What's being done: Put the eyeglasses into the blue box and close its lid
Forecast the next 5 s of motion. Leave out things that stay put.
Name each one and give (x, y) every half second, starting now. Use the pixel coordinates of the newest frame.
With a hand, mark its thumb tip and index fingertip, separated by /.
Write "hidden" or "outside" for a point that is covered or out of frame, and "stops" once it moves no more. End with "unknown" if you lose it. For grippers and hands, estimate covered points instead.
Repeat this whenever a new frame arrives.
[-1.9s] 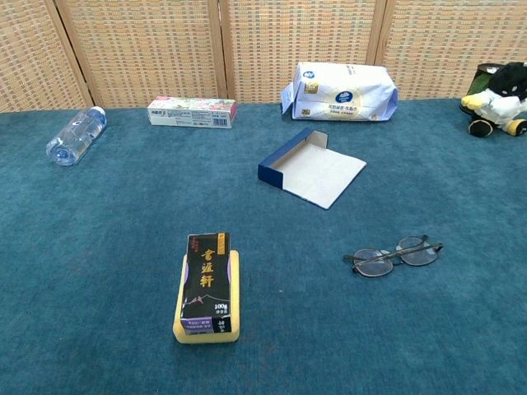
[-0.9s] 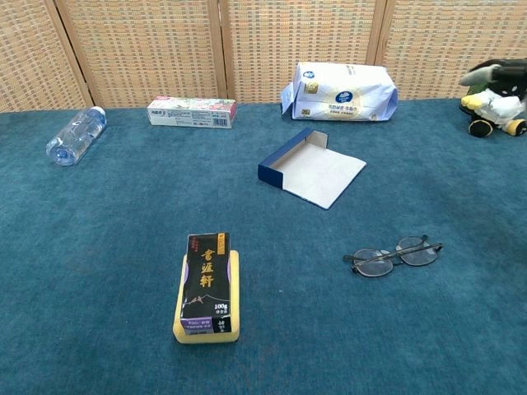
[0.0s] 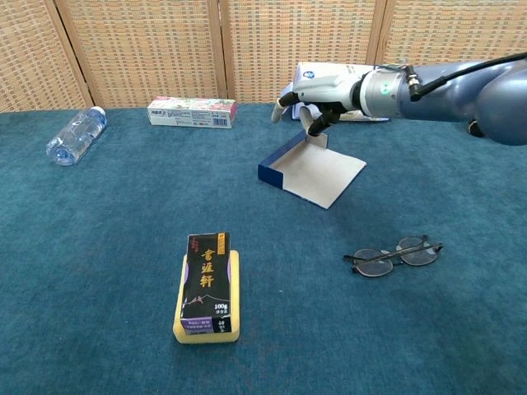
blue box with lid: (312, 168) (312, 168) (322, 170) (363, 175) (390, 180) stops
five-fingered robot hand: (303, 109)/(274, 121) (283, 124)/(261, 137) (293, 138)/(281, 154) (329, 134)/(324, 151) (385, 132)/(381, 146) (387, 118)/(373, 127) (367, 140)/(337, 102) (419, 202)/(388, 177) (420, 234)/(393, 217) (407, 249)/(385, 234) (404, 254)/(384, 240)

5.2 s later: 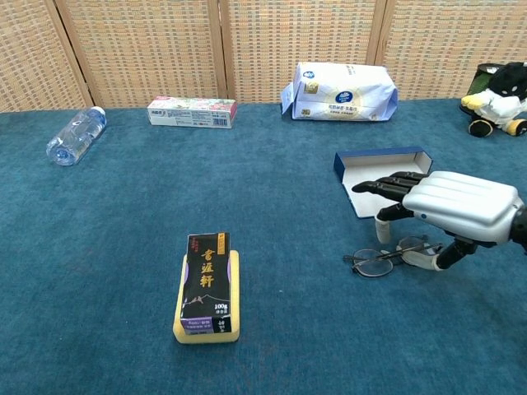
dark-framed eyeglasses: (394, 257) (394, 257) (397, 253) (392, 207) (397, 172) (393, 170) (385, 170) (381, 169) stops
five-fingered robot hand: (403, 256)/(385, 242) (403, 259)/(390, 250) (401, 252)/(399, 246) (395, 206)/(394, 201) (401, 169)/(401, 164) (403, 169)/(397, 163) (393, 168)/(387, 163) (383, 167)/(379, 162) (380, 169)/(377, 159) (384, 171)/(371, 148) (387, 171)/(364, 134)

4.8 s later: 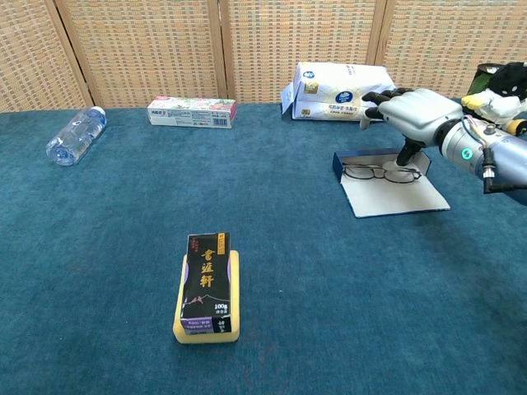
blue box with lid: (390, 181) (390, 181) (390, 181) (390, 181) (390, 181) (389, 180) (387, 177) (380, 165) (380, 162) (381, 165) (385, 173)
dark-framed eyeglasses: (381, 173) (381, 173) (381, 173) (381, 173) (381, 173) (381, 172) (379, 170) (375, 164) (375, 164) (376, 166) hidden
five-fingered robot hand: (384, 165)/(363, 128) (395, 185)/(367, 144) (403, 202)/(373, 163) (403, 210)/(378, 179) (400, 212)/(379, 185) (400, 214)/(380, 189) (398, 209)/(385, 195) (389, 189)/(381, 179) (389, 178)/(383, 170) (391, 181)/(390, 173) (393, 186)/(394, 177)

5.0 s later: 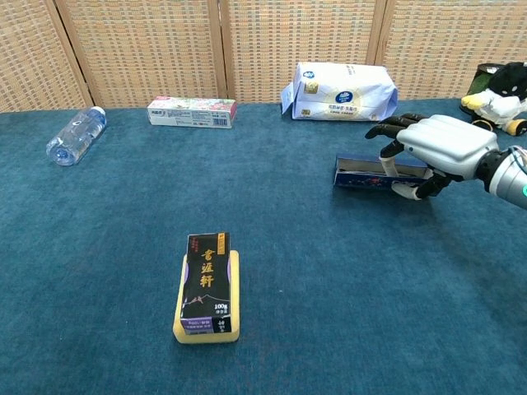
blue box with lid: (385, 173) (389, 201) stops
five-fingered robot hand: (393, 186)/(394, 177) (404, 203)/(403, 191) (404, 203)/(398, 185) (400, 200)/(394, 181) (392, 192)/(361, 162) (390, 196)/(348, 141) (401, 226)/(345, 163) (390, 229)/(342, 172) (385, 221)/(355, 174) (385, 220)/(345, 174) (382, 195)/(343, 141)

